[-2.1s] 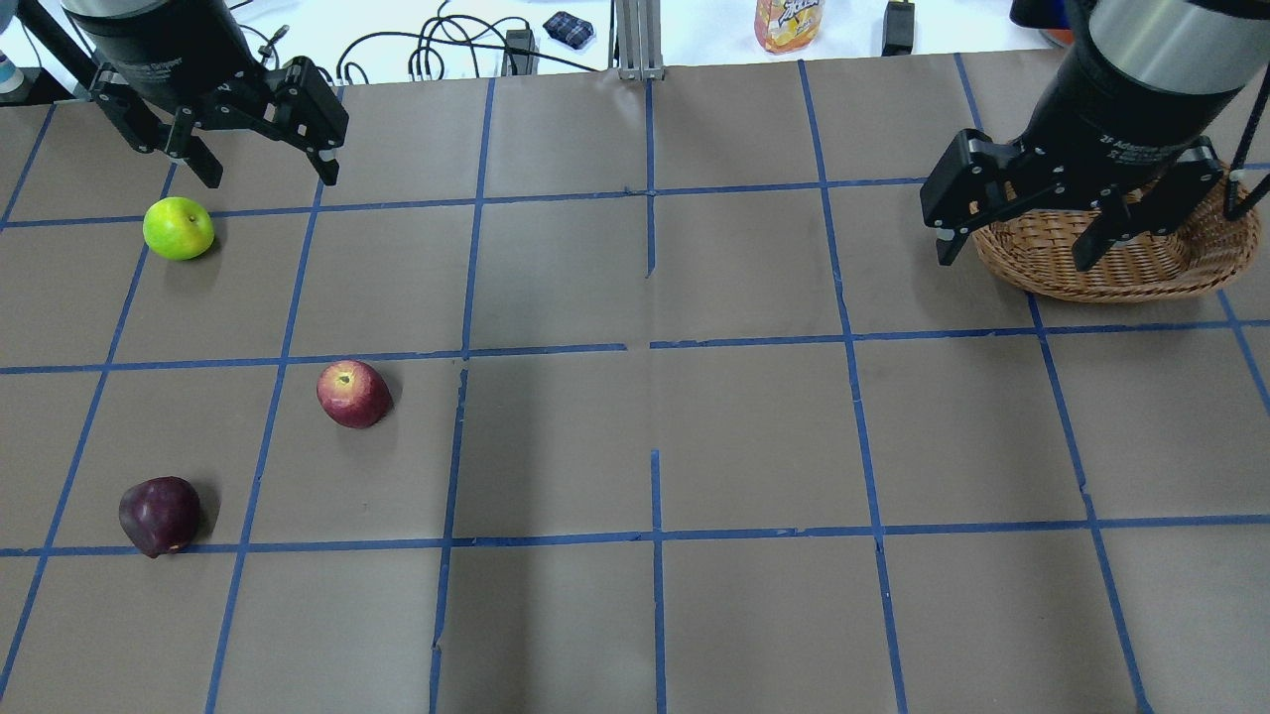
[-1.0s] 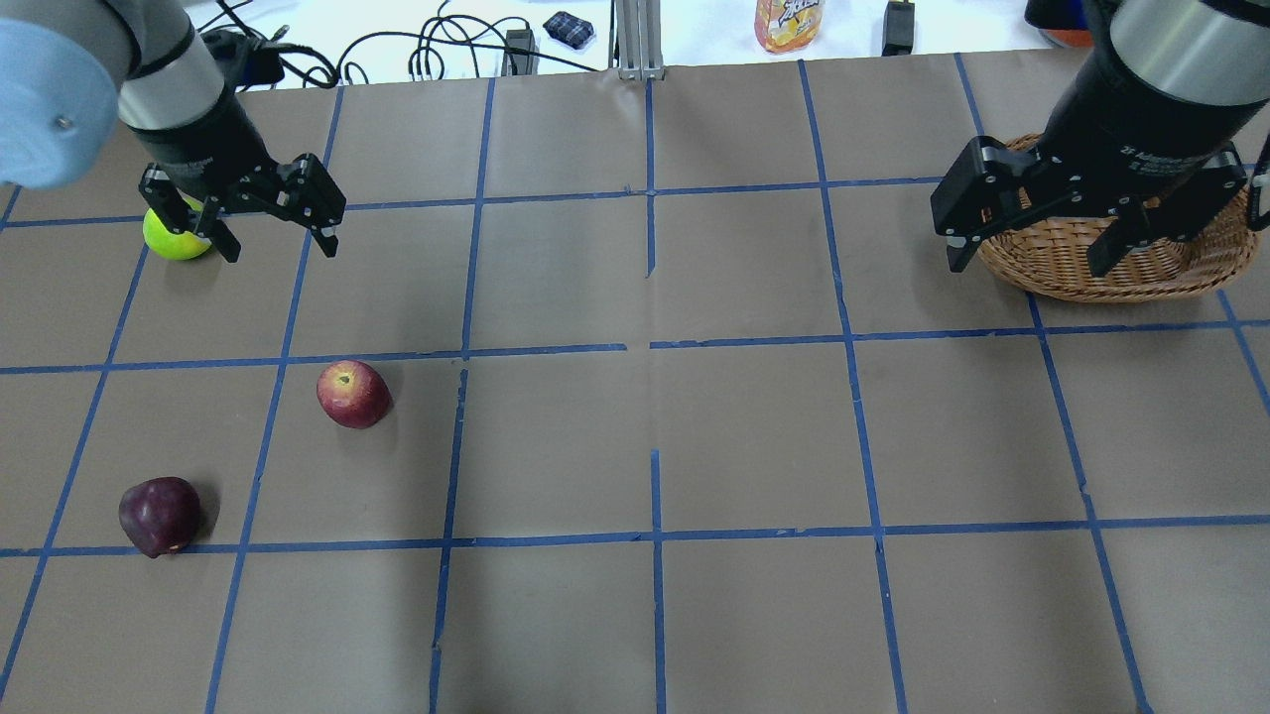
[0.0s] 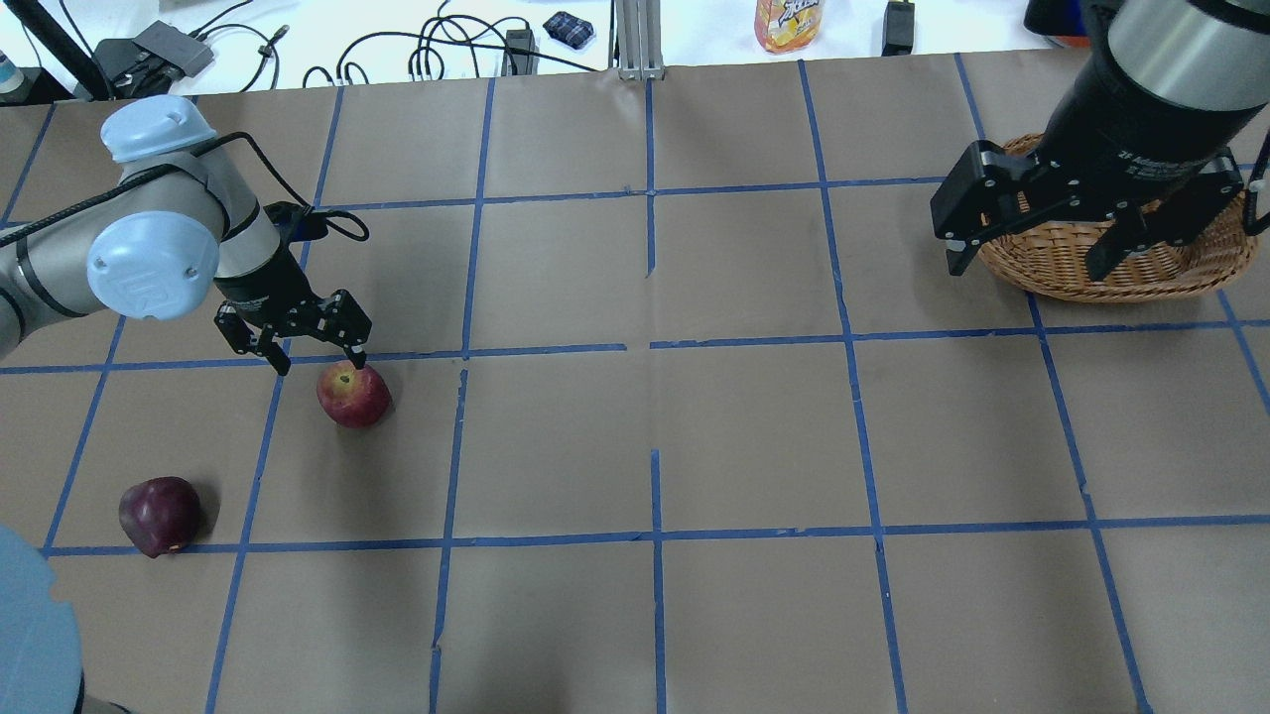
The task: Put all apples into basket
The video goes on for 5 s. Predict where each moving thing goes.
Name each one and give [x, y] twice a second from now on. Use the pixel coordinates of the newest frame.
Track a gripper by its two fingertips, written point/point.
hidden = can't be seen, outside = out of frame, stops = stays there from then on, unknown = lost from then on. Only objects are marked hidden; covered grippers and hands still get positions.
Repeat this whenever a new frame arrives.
red apple: [353, 393] [384, 367] [415, 341] [446, 316] [607, 294] [641, 297] [655, 301] stops
robot's left gripper: [291, 370]/[361, 364] [321, 393]/[387, 383] [317, 393]/[380, 385] [411, 325]/[466, 312] [585, 296]/[638, 274] [613, 307]/[672, 282] [455, 261]/[527, 243] [172, 312]/[264, 304] [36, 445]/[122, 425] [60, 510]/[137, 491] [81, 509]/[153, 495]
robot's right gripper: [956, 264]/[1083, 270] [953, 271]/[1079, 276] [951, 277]/[1077, 282] [949, 287]/[1073, 292] [950, 290]/[1074, 295] [948, 301]/[1071, 306] [952, 304]/[1077, 311] [944, 322]/[1067, 328] [880, 293]/[987, 300] [730, 265]/[817, 279] [647, 290]/[722, 308]

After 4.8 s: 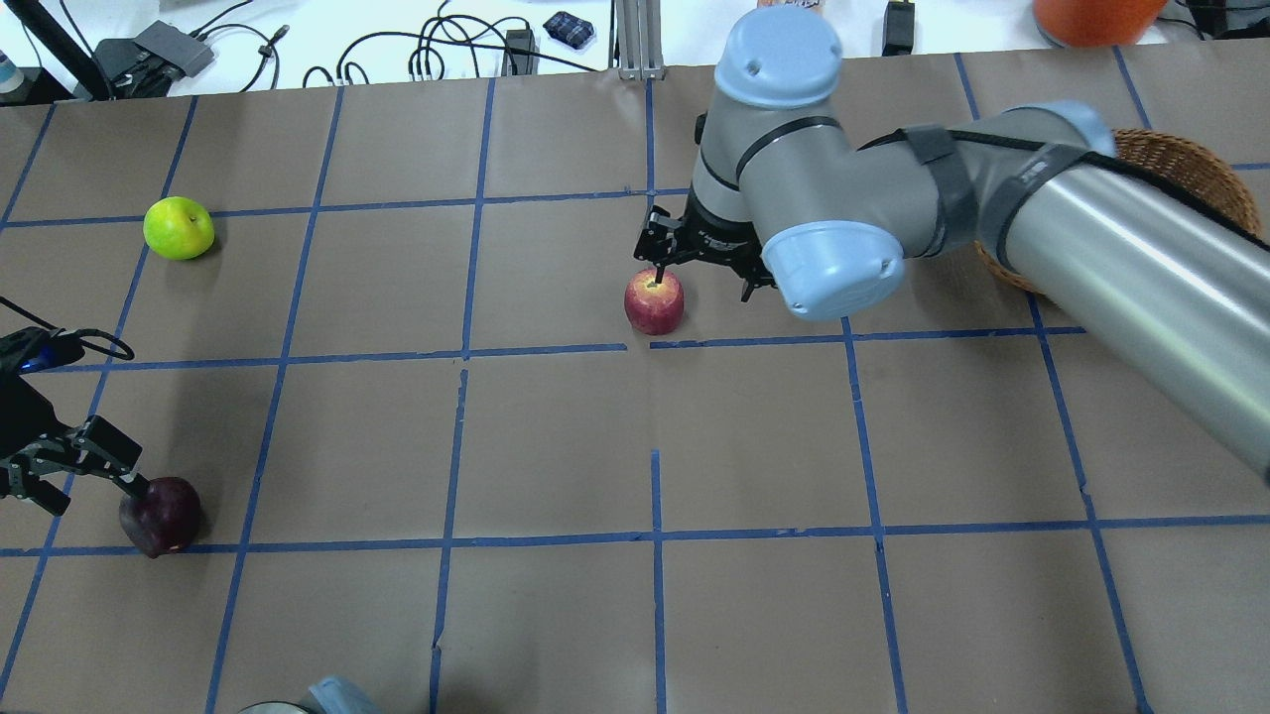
red apple: [655, 301] [655, 301] [655, 301] [655, 301] [672, 278] [701, 250] [938, 188] [1069, 189] [1106, 203] [1108, 217] [1104, 225]
dark purple apple: [161, 516] [161, 516] [150, 504] [137, 490] [244, 384] [357, 282] [528, 280] [626, 293] [678, 287] [704, 264] [688, 268]
robot's left gripper: [69, 510]/[144, 494] [101, 509]/[171, 495] [126, 515]/[192, 501] [107, 489]/[168, 478] [144, 333]/[210, 326] [326, 279]/[384, 268] [501, 274]/[556, 259] [613, 306]/[669, 293] [551, 269]/[619, 252] [263, 236]/[328, 227] [111, 190]/[178, 186]
robot's right gripper: [665, 276]/[743, 294] [635, 284]/[706, 301] [628, 283]/[696, 298] [625, 292]/[692, 306] [624, 292]/[685, 304] [673, 239]/[731, 252] [917, 171]/[984, 179] [1063, 183]/[1128, 190] [1084, 196]/[1147, 202] [1083, 211]/[1144, 218] [1074, 203]/[1151, 212]

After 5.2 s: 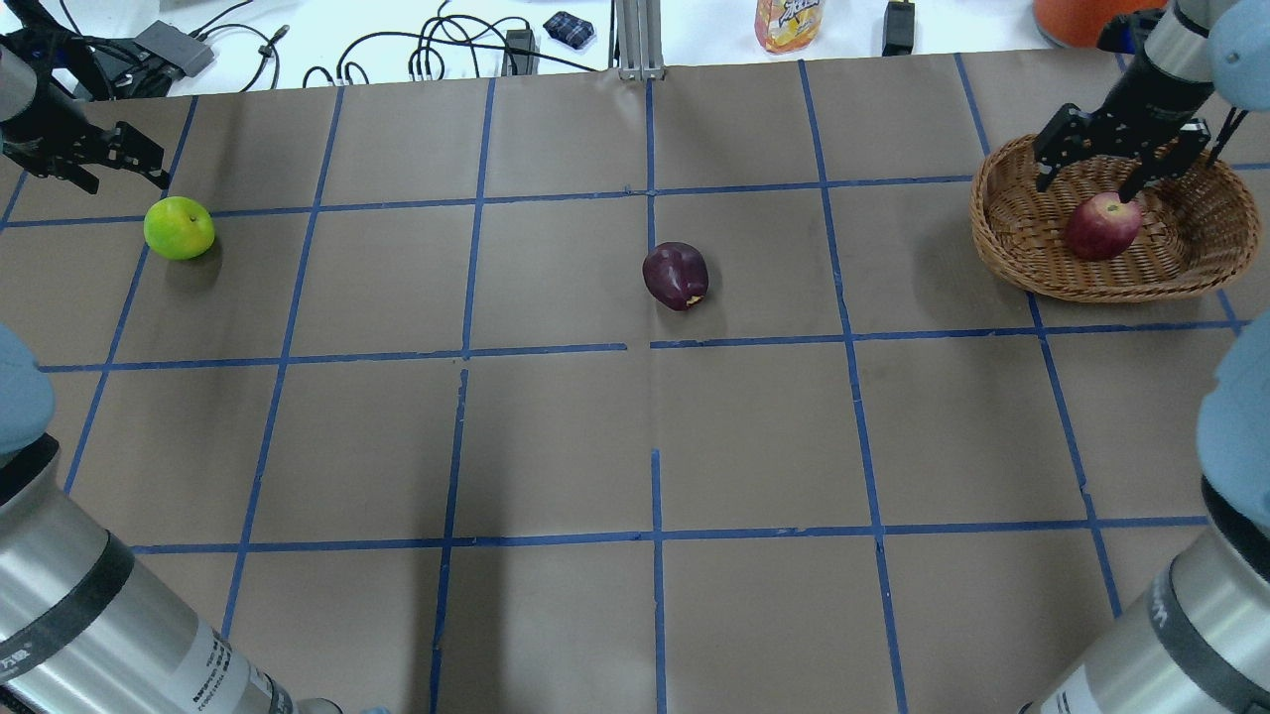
dark purple apple: [677, 276] [690, 275] [687, 274] [687, 278] [687, 278] [691, 269] [763, 242] [1015, 209] [1200, 190] [1186, 188] [1140, 177]
green apple: [179, 228] [179, 228] [179, 228] [174, 226] [166, 214] [230, 202] [365, 214] [524, 228] [646, 255] [676, 285] [683, 289]
robot's left gripper: [96, 187]/[163, 183] [113, 212]/[173, 203] [133, 224]/[190, 212] [136, 232]/[190, 219] [121, 215]/[163, 204] [195, 193]/[239, 180] [321, 220]/[366, 201] [508, 219]/[551, 195] [623, 260]/[669, 240] [565, 236]/[630, 207] [410, 158]/[487, 130]
robot's right gripper: [1041, 187]/[1118, 198] [819, 173]/[896, 183] [689, 209]/[763, 206] [646, 247]/[715, 239] [646, 263]/[712, 252] [659, 284]/[722, 271] [697, 236]/[758, 227] [972, 170]/[1043, 172] [1181, 189]/[1254, 187] [1180, 194]/[1251, 190] [1180, 183]/[1260, 179]

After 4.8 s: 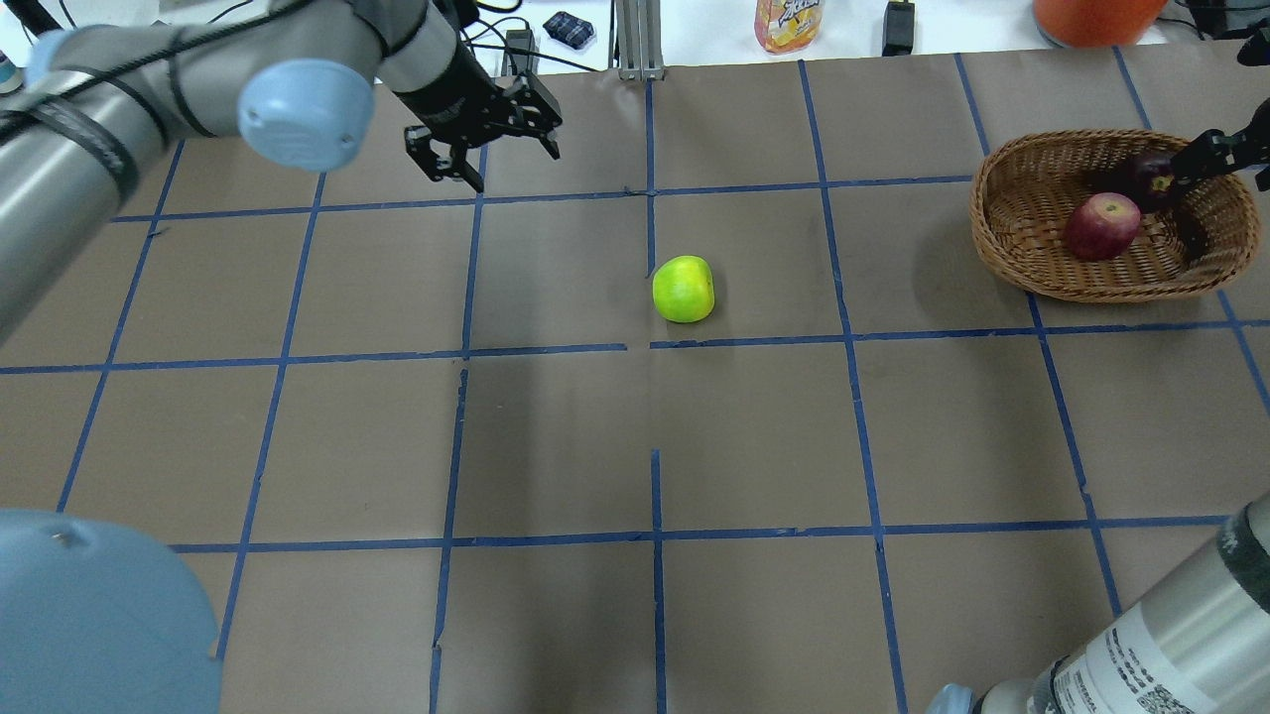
dark purple apple: [1145, 178] [1132, 175] [1119, 173] stops
green apple: [683, 290] [683, 289] [683, 287] [690, 282] [687, 286] [684, 288] [683, 286] [756, 258] [931, 202] [1078, 168] [1071, 206]
robot's left gripper: [483, 185]/[552, 154] [308, 140]/[401, 123] [239, 152]/[341, 142] [283, 185]/[383, 171] [290, 183]/[390, 168] [289, 179]/[390, 164] stops
robot's right gripper: [1181, 188]/[1260, 183] [1111, 167]/[1193, 170] [882, 165]/[962, 177] [728, 198]/[800, 213] [660, 244]/[730, 246] [646, 272]/[715, 268] [649, 290]/[714, 286] [663, 252]/[722, 247] [855, 157]/[924, 151] [1041, 170]/[1108, 159] [1043, 192]/[1115, 179]

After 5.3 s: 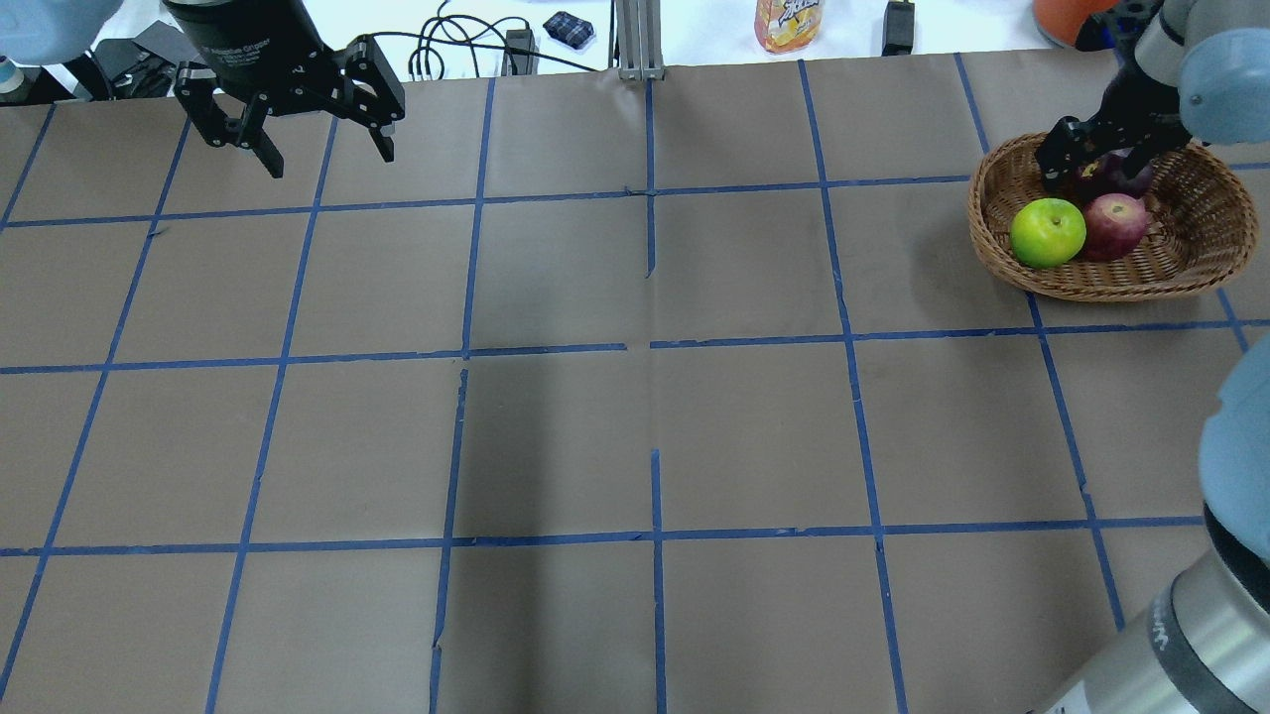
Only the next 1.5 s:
robot's right gripper: [1050, 186]/[1125, 174] [1076, 194]/[1169, 193] [1043, 236]/[1149, 247] [938, 273]/[1051, 280]

